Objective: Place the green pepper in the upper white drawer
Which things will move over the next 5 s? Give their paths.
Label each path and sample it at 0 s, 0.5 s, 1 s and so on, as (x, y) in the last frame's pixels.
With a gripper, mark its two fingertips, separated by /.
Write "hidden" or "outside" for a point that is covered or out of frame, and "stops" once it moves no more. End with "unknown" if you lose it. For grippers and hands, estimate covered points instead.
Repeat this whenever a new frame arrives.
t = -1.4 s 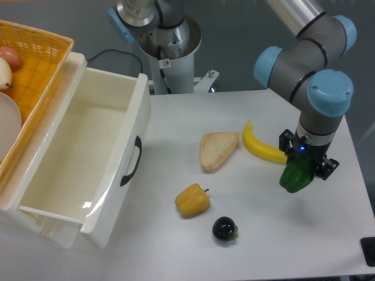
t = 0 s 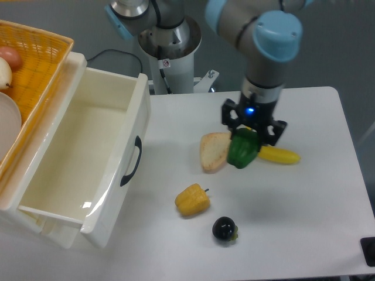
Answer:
green pepper: (243, 149) (206, 132) (159, 119) (120, 121) (103, 127) (95, 134) (90, 139) (87, 141) (88, 142) (81, 155) (77, 160)
gripper: (260, 145)/(245, 138) (225, 131)/(207, 126) (175, 118)/(157, 112) (136, 119)/(118, 113) (120, 127)/(103, 119) (116, 136)/(99, 127) (111, 140)/(93, 131) (108, 142)/(89, 132) (111, 144)/(88, 132) (111, 145)/(83, 130) (111, 146)/(82, 129)

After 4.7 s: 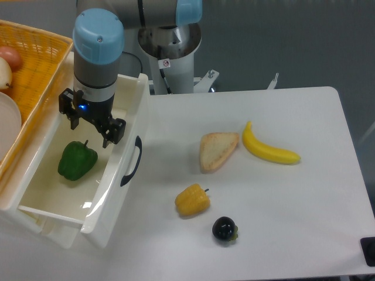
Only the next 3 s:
gripper: (112, 145)/(83, 129) (112, 147)/(82, 131) (131, 152)/(99, 138) (144, 150)/(110, 136) (198, 150)/(159, 139) (249, 148)/(211, 140) (288, 160)/(254, 149)

